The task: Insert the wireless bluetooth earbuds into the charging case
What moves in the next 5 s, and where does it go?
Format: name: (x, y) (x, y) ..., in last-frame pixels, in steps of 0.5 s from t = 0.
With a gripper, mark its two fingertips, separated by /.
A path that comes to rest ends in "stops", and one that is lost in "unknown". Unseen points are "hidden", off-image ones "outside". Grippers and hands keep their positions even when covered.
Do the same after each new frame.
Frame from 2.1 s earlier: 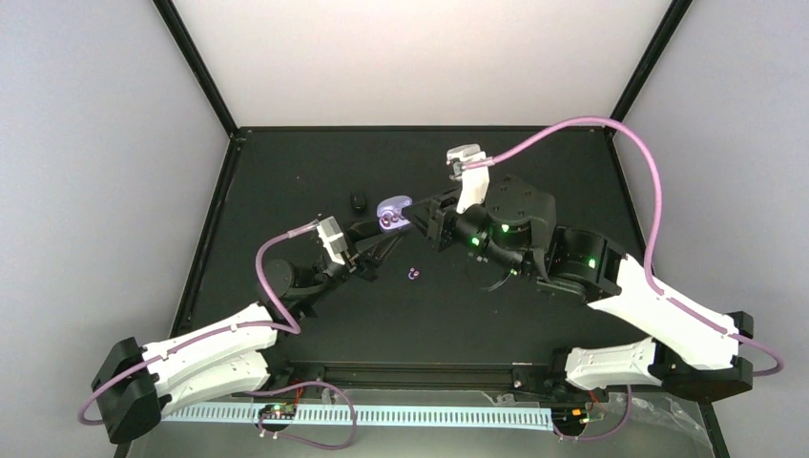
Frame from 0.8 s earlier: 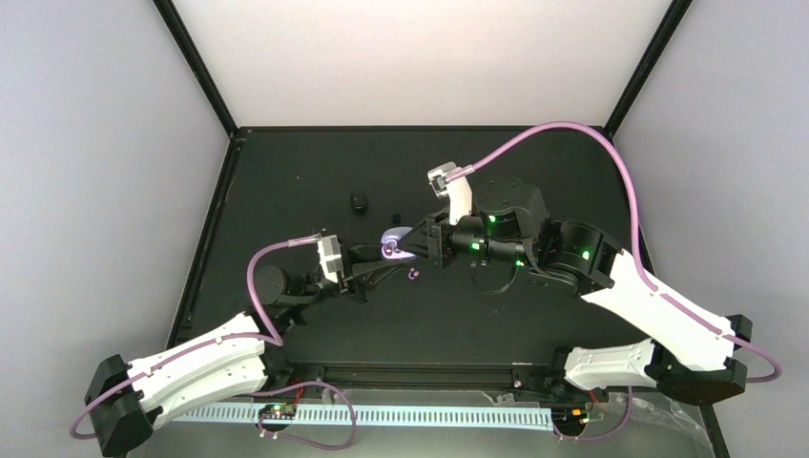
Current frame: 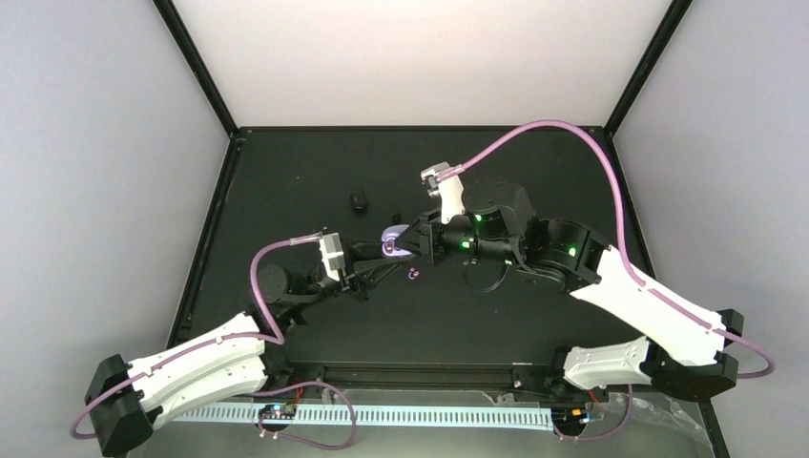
lavender charging case: (398, 242) (399, 242) (401, 245) (402, 250) (403, 254) (404, 257) (406, 261) (406, 258) stops
purple earbud: (391, 245) (392, 245) (393, 249) (395, 253) (397, 257) (397, 260) (397, 263) (398, 261) stops
left gripper: (403, 245)/(408, 261) (404, 244)/(410, 259) (406, 248)/(410, 263) (407, 252)/(410, 268) (408, 257)/(411, 273) (409, 259)/(411, 276) (409, 262)/(411, 279) (410, 259)/(413, 277) stops
right gripper: (393, 240)/(394, 245) (394, 240)/(396, 245) (399, 244)/(399, 249) (402, 248)/(403, 253) (406, 252)/(406, 258) (401, 257)/(401, 262) stops

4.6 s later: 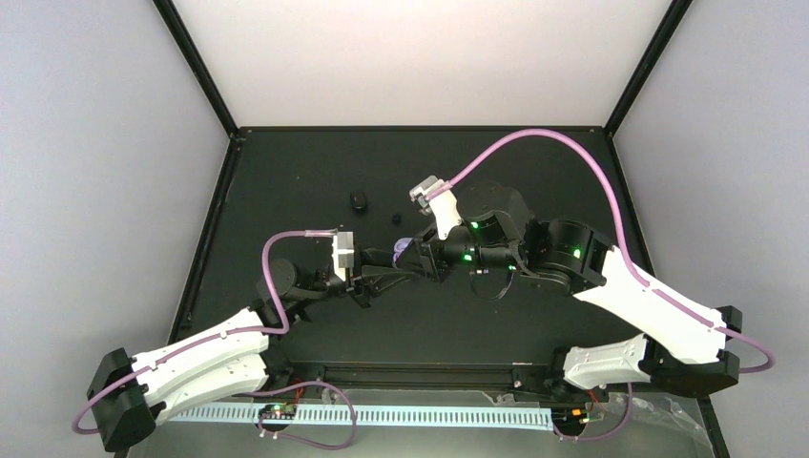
right gripper: (397, 259)/(398, 264) (399, 257)/(401, 262) (402, 257)/(403, 262) (404, 253)/(405, 258) (407, 250)/(408, 255) stops

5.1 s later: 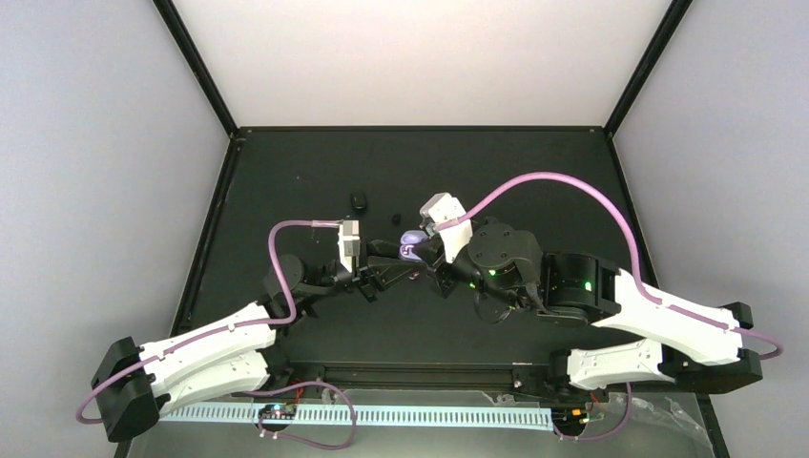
lavender charging case: (416, 247) (416, 244) (388, 261) (358, 276) (355, 281) (358, 281) (361, 281) (363, 281) stops
purple earbud: (407, 251) (407, 249) (378, 266) (349, 282) (346, 287) (349, 287) (352, 286) (354, 286) stops
left gripper: (418, 249)/(421, 264) (416, 247)/(418, 263) (390, 263)/(392, 280) (362, 278)/(363, 296) (359, 283)/(360, 301) (362, 283)/(363, 300) (365, 282)/(366, 299) (367, 282)/(368, 299) stops
right gripper: (412, 248)/(413, 253) (412, 257)/(413, 262) (428, 251)/(428, 256) (422, 266)/(423, 275) (405, 263)/(409, 277) (403, 265)/(408, 278) (401, 266)/(407, 280) stops

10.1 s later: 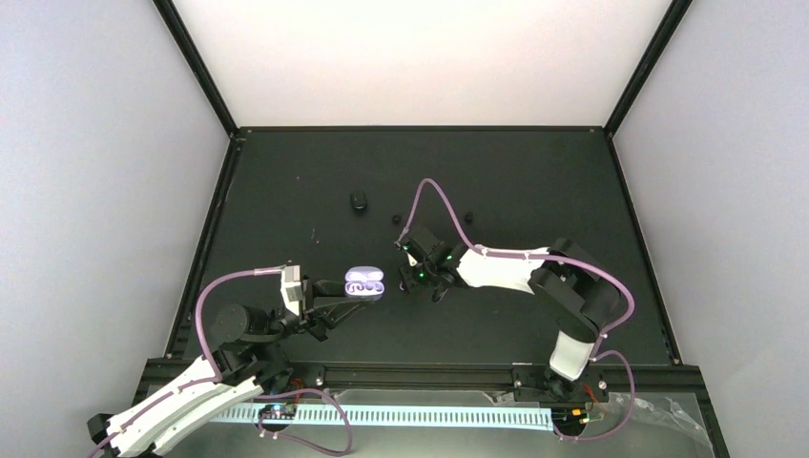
lavender charging case: (364, 282) (365, 282) (365, 282) (364, 281) (363, 282) (362, 282) (362, 283) (362, 282) (363, 280) (375, 281) (391, 282)
purple earbud: (355, 287) (356, 287) (356, 287) (355, 286) (355, 287) (354, 288) (353, 288) (353, 287) (354, 286) (365, 285) (380, 284)
purple earbud: (404, 285) (404, 285) hidden hidden hidden hidden hidden hidden (417, 249) (422, 269) (428, 295)
left gripper: (368, 283)/(369, 301) (369, 283)/(370, 300) (369, 283)/(370, 300) (368, 282)/(369, 300) (367, 283)/(368, 300) (366, 284)/(367, 301) (365, 285)/(367, 301) (366, 284)/(367, 300) (366, 282)/(368, 299) (380, 284)/(378, 301) (398, 287)/(393, 303)
right gripper: (402, 281)/(410, 294) (394, 271)/(403, 283) (394, 276)/(402, 288) (393, 282)/(401, 293) (392, 283)/(399, 294) (390, 283)/(398, 294) (388, 283)/(396, 294) (400, 267)/(404, 275) (413, 251)/(414, 257) (420, 267)/(421, 274) (426, 294)/(429, 304)

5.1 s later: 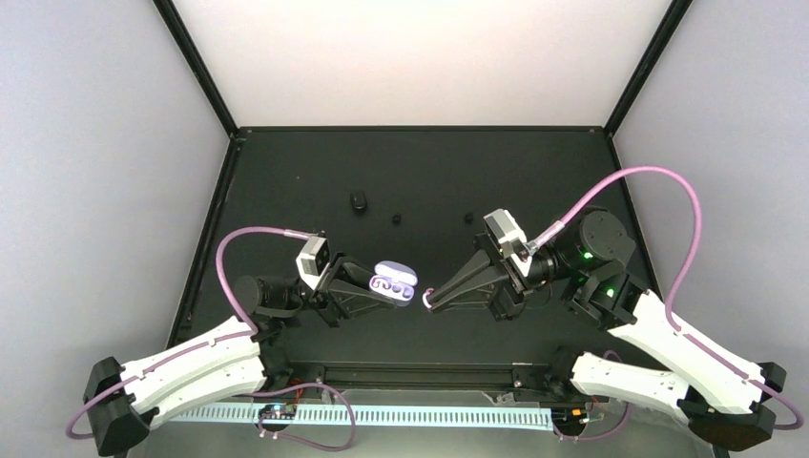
lavender charging case: (393, 282) (401, 285) (379, 275) (361, 271) (363, 274) (359, 275) (355, 277) (377, 287) (396, 289) (399, 290) (359, 241)
purple earbud: (382, 283) (389, 286) (369, 279) (352, 277) (354, 279) (350, 280) (347, 282) (367, 292) (387, 292) hidden hidden
purple earbud: (429, 299) (415, 323) hidden hidden hidden hidden hidden hidden hidden hidden hidden
left gripper: (401, 287)/(394, 304) (407, 290)/(401, 307) (384, 278)/(383, 296) (365, 273)/(367, 291) (366, 275)/(368, 292) (361, 276)/(364, 292) (357, 279)/(360, 295) (381, 288)/(381, 305) (400, 291)/(397, 308) (403, 287)/(400, 304) (359, 237)/(366, 247)
right gripper: (427, 297)/(430, 307) (421, 297)/(422, 304) (438, 277)/(439, 297) (446, 282)/(442, 305) (440, 278)/(439, 285) (456, 225)/(456, 234) (452, 210)/(448, 220) (416, 248)/(416, 259) (413, 264)/(415, 280) (416, 263)/(418, 280) (441, 264)/(442, 273)

